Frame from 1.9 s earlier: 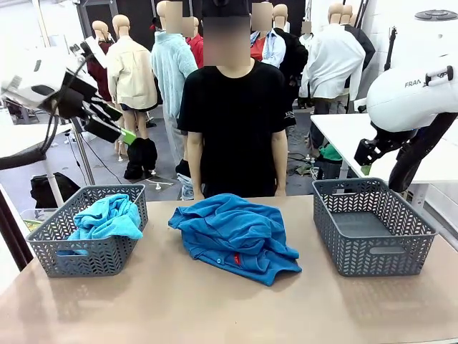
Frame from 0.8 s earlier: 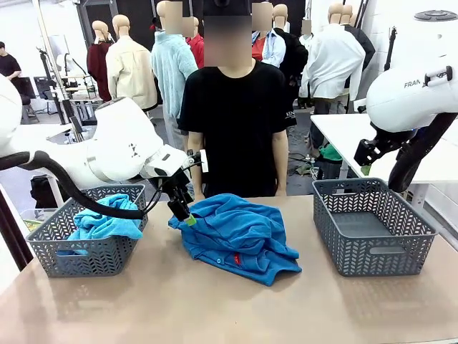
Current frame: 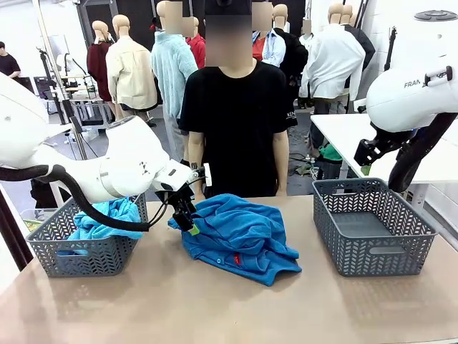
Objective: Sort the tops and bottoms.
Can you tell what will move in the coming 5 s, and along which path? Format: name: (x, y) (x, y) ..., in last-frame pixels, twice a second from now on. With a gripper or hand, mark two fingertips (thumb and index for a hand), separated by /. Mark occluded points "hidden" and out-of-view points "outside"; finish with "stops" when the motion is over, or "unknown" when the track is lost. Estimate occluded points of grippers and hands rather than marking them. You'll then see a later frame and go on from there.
blue trousers: (230, 224) (230, 224) (230, 224) (229, 219) (221, 192) (208, 136) (203, 95) (196, 92) (207, 92) stops
hand on the left: (205, 213)/(201, 223) (206, 213)/(202, 223) (206, 213)/(202, 223) (206, 213)/(202, 223) (206, 213)/(202, 223) (206, 213)/(202, 223) (207, 210)/(202, 220) (208, 203)/(203, 213) (163, 155)/(155, 166) (121, 137)/(115, 151) (101, 155)/(101, 171)
robot's left gripper: (196, 233)/(194, 212) (198, 232)/(197, 217) (199, 226)/(198, 222) (201, 212)/(200, 211) (196, 152)/(196, 151) (190, 56)/(189, 54) outside outside stops

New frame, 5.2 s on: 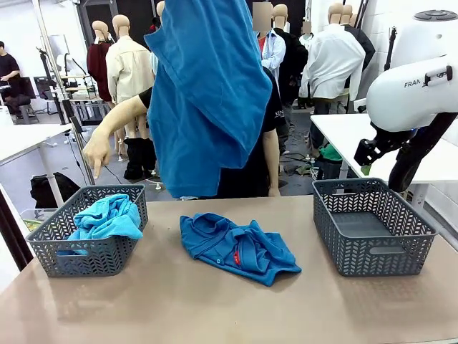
blue trousers: (207, 92) (205, 91) (206, 90) (171, 76) (99, 86) (91, 118) (97, 145) (97, 164) (94, 192) (97, 203) (100, 214)
hand on the left: (93, 162)/(96, 178) (88, 165)/(93, 181) (91, 163)/(96, 179) (96, 158)/(100, 174) (100, 155)/(104, 170) (104, 153)/(107, 169) (107, 152)/(110, 168) (107, 152)/(110, 168) (107, 152)/(111, 168) (107, 153)/(110, 170) (107, 155)/(110, 171)
robot's left gripper: outside outside outside outside outside (58, 54)/(57, 53) (59, 61)/(58, 60) (62, 93)/(62, 92) (72, 153)/(72, 153) (83, 189)/(82, 189) (88, 209)/(87, 209)

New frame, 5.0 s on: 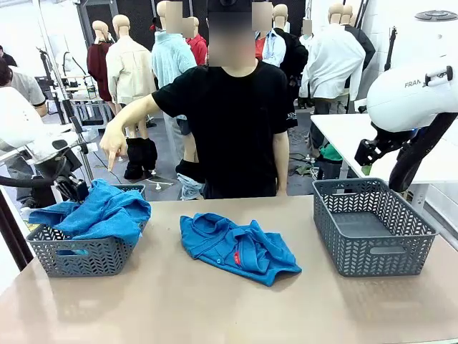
hand on the left: (107, 155)/(110, 171) (107, 156)/(110, 173) (108, 157)/(111, 173) (121, 161)/(126, 170) (172, 191)/(172, 200) (200, 211)/(197, 221) stops
robot's left gripper: (88, 209)/(87, 209) (89, 211)/(88, 211) (97, 228)/(97, 228) (95, 225)/(94, 225) (93, 217)/(86, 215) (89, 198)/(75, 193) (75, 176)/(59, 169) (63, 166)/(45, 159) (64, 166)/(46, 159) outside outside
robot's right gripper: (399, 163)/(366, 172) (398, 163)/(365, 172) (398, 163)/(365, 172) (398, 163)/(365, 172) (398, 163)/(365, 172) (398, 163)/(365, 172) (398, 163)/(365, 172) (398, 163)/(365, 172) (398, 163)/(365, 172) (399, 163)/(366, 172) (351, 117)/(324, 133)

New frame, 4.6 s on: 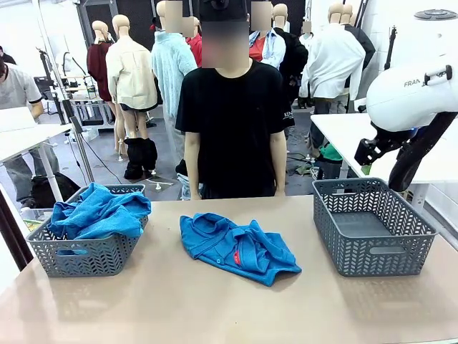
blue polo shirt with red tag: (238, 249) (238, 249) (238, 249) (238, 249) (238, 249) (238, 249) (238, 249) (238, 249) (238, 249) (239, 244) (237, 219)
robot's right gripper: (399, 163)/(366, 172) (331, 104)/(307, 122) (259, 128)/(244, 146) (245, 177)/(232, 196) (245, 180)/(232, 199) (238, 197)/(226, 215) (233, 221)/(223, 236) (234, 229)/(224, 242) (228, 232)/(224, 238) (226, 232)/(225, 233) (229, 200)/(228, 201)

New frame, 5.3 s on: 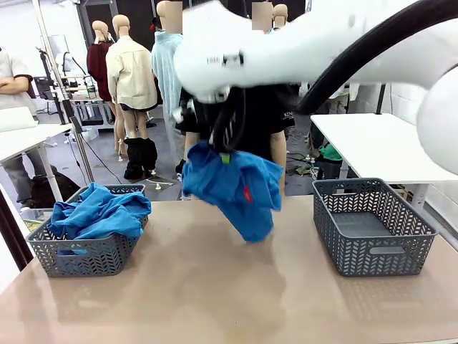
blue polo shirt with red tag: (233, 186) (223, 135) (217, 127) (217, 128) (217, 128) (217, 128) (217, 128) (215, 129) (186, 135) (137, 122) (87, 108)
hand on the left: (202, 212)/(198, 222) (202, 212)/(198, 222) (203, 209)/(199, 219) (154, 155)/(152, 168) (108, 143)/(110, 159) (93, 159)/(99, 175) (91, 160)/(98, 176) (91, 159)/(98, 175) (95, 154)/(99, 170) (97, 153)/(101, 169) (100, 152)/(103, 168)
robot's right gripper: (228, 157)/(227, 159) (209, 88)/(207, 89) (207, 86)/(204, 87) (207, 86)/(204, 87) (207, 86)/(204, 87) (207, 86)/(204, 87) (207, 86)/(204, 87) (207, 86)/(204, 87) (161, 94)/(157, 94) (72, 55)/(68, 52) (68, 46)/(65, 42)

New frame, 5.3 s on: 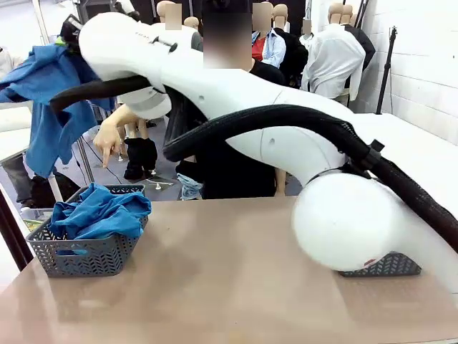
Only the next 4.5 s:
blue polo shirt with red tag: (57, 100) (62, 95) (77, 109) (77, 145) (81, 176) (87, 193) (88, 199) stops
hand on the left: (101, 152)/(104, 168) (101, 152)/(105, 168) (103, 153)/(107, 168) (104, 152)/(107, 168) (104, 152)/(107, 167) (111, 154)/(113, 170) (147, 170)/(147, 185) (180, 191)/(177, 203) (197, 210)/(194, 220) (199, 212)/(195, 222)
robot's right gripper: (68, 48)/(66, 45) (72, 43)/(70, 40) (79, 58)/(76, 55) (78, 97)/(76, 95) (81, 136)/(78, 135) (93, 167)/(90, 166) (106, 188)/(98, 185) (117, 188)/(93, 181) (140, 160)/(108, 157) (145, 157)/(113, 156)

